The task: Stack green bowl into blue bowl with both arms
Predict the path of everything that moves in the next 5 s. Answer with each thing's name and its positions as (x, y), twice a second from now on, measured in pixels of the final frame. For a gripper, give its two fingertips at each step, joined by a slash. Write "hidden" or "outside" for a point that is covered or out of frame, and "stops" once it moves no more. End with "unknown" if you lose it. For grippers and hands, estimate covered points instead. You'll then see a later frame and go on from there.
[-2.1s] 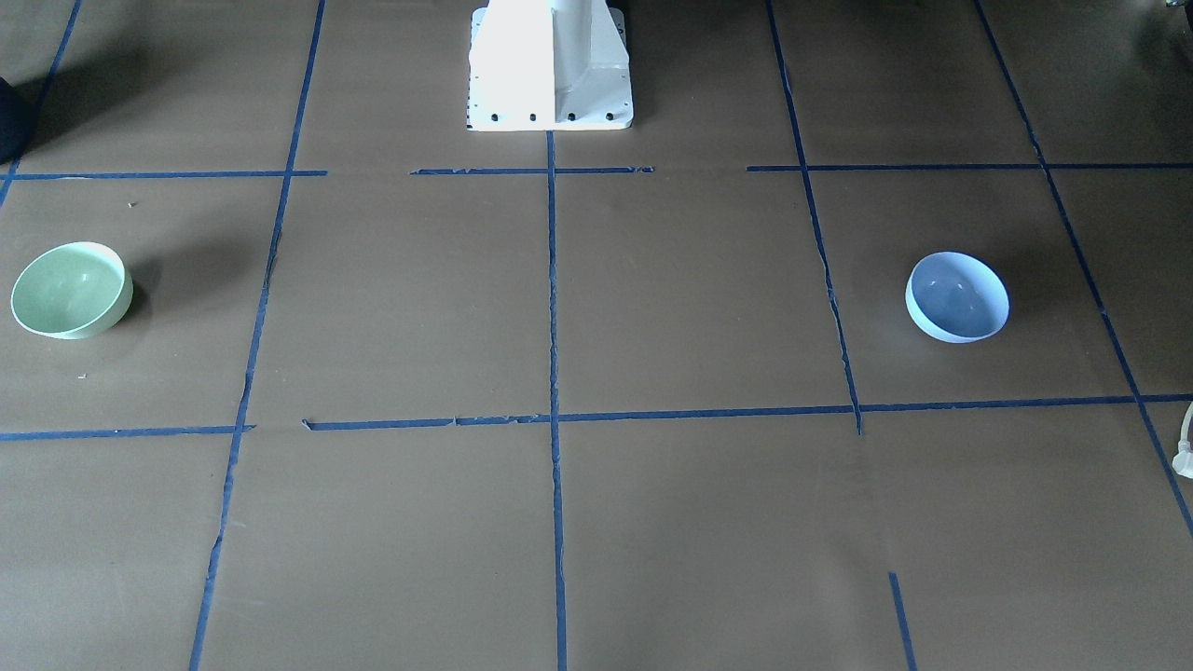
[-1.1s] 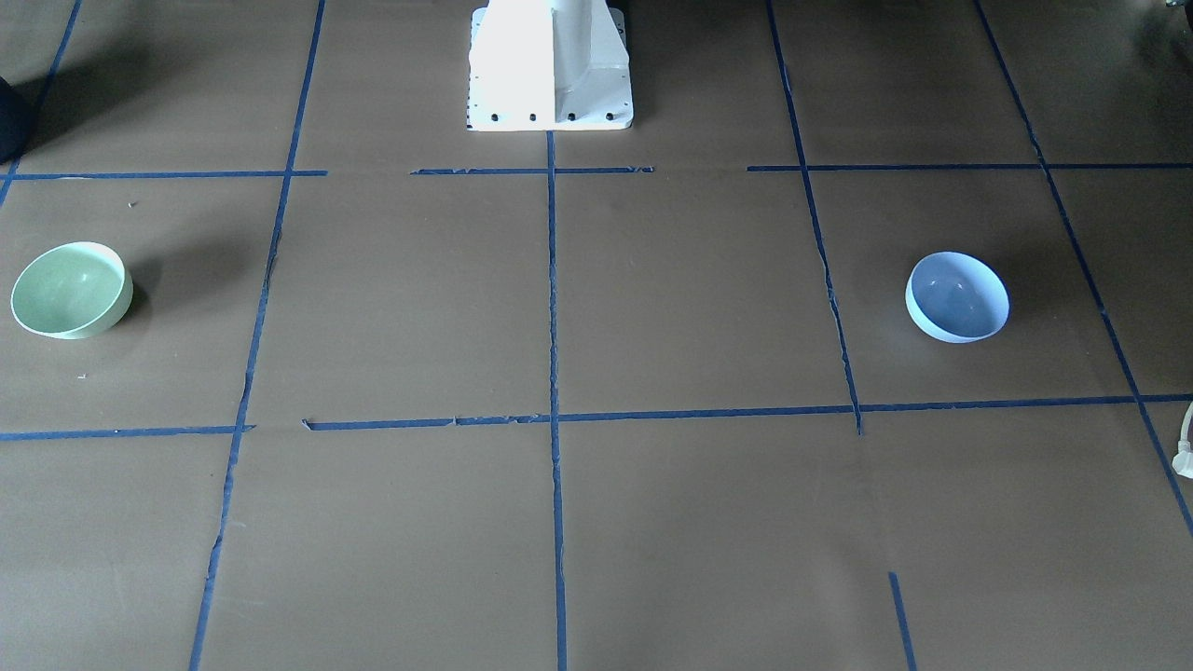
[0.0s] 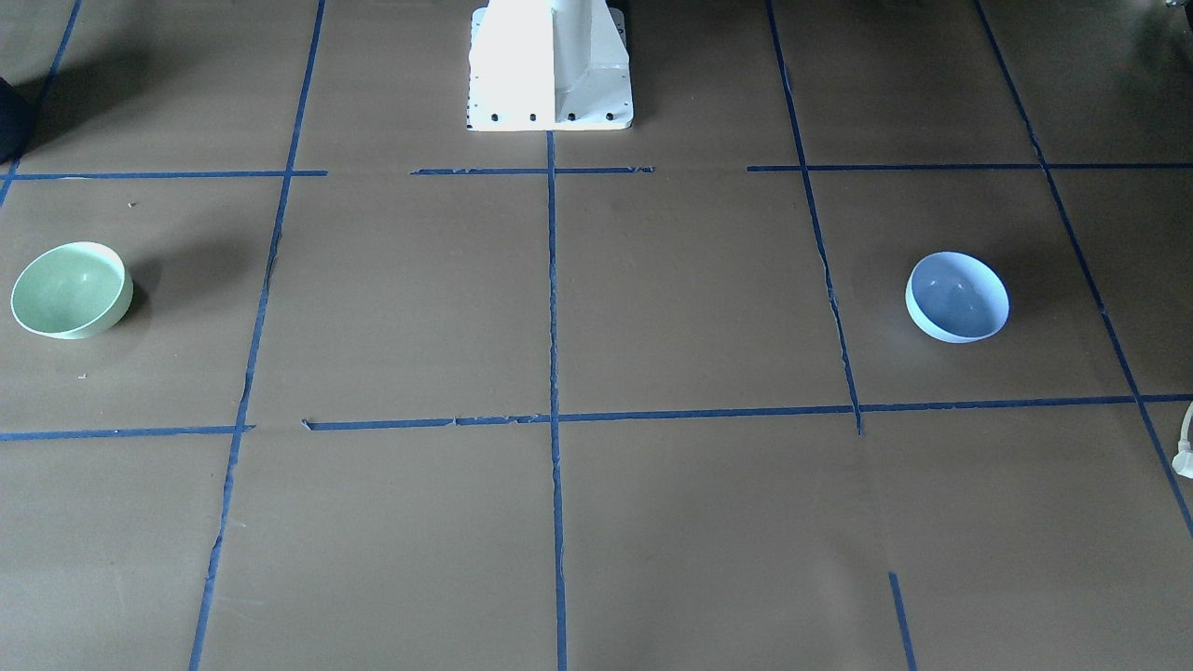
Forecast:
blue bowl: (956, 298) (956, 298) (956, 298) (956, 298) (854, 308) (686, 325) (572, 334) (560, 330) stops
green bowl: (73, 291) (73, 291) (73, 291) (73, 291) (73, 291) (73, 291) (73, 291) (73, 291) (73, 291) (73, 291) (100, 284)
robot's left gripper: outside (1184, 259)/(1120, 257) (1065, 290)/(1008, 291) (1025, 319)/(983, 319) (940, 343)/(937, 343) (723, 345)/(720, 345) (608, 341)/(605, 342) (602, 339)/(596, 339) (636, 326)/(586, 328) (684, 311)/(621, 312) (688, 313)/(626, 314)
robot's right gripper: outside outside outside outside outside outside outside outside outside (37, 283)/outside (82, 303)/(29, 315)

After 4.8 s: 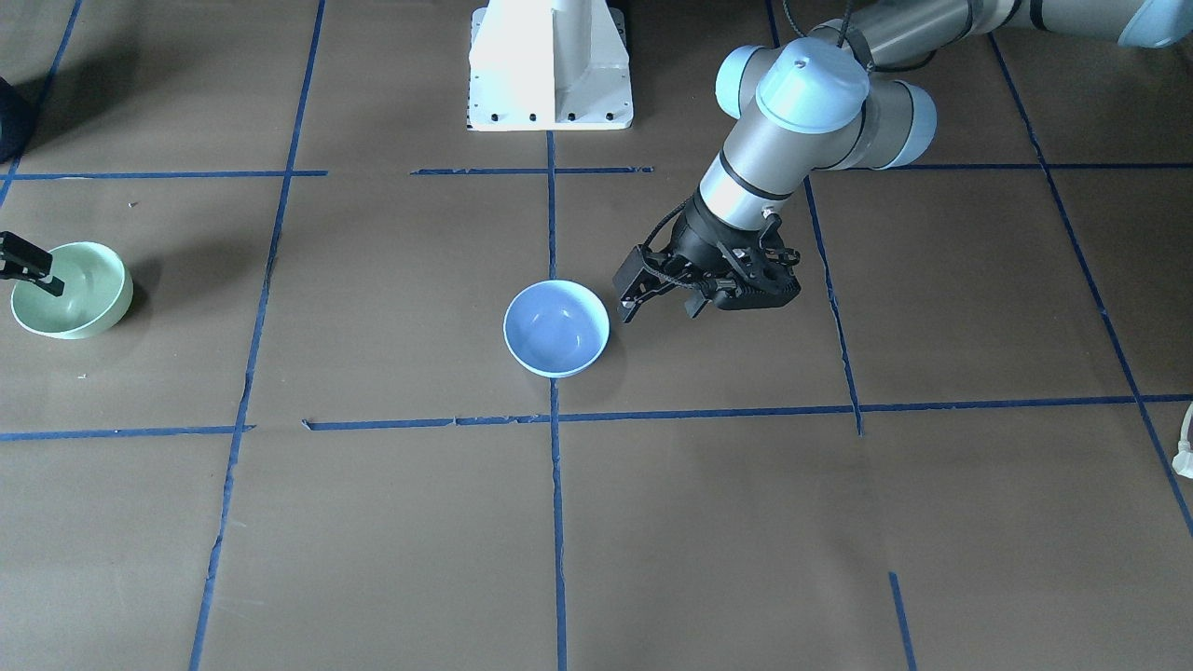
green bowl: (73, 291) (144, 273) (216, 255) (343, 261) (490, 277) (564, 294) (558, 313) (555, 322) stops
robot's left gripper: (687, 313)/(625, 314) (689, 311)/(626, 312) (713, 297)/(651, 295) (788, 263)/(730, 258) (800, 262)/(742, 258) (798, 261)/(740, 257) (799, 265)/(741, 262) (823, 264)/(766, 263) (976, 257)/(915, 250) outside/(1133, 223) outside
robot's right gripper: (73, 298)/(14, 313) (87, 306)/(58, 314) (158, 287)/(155, 288) (417, 262)/(414, 263) (529, 272)/(526, 272) (531, 298)/(528, 298) (534, 309)/(514, 306) (489, 296)/(434, 289) (207, 329)/(146, 328) outside outside

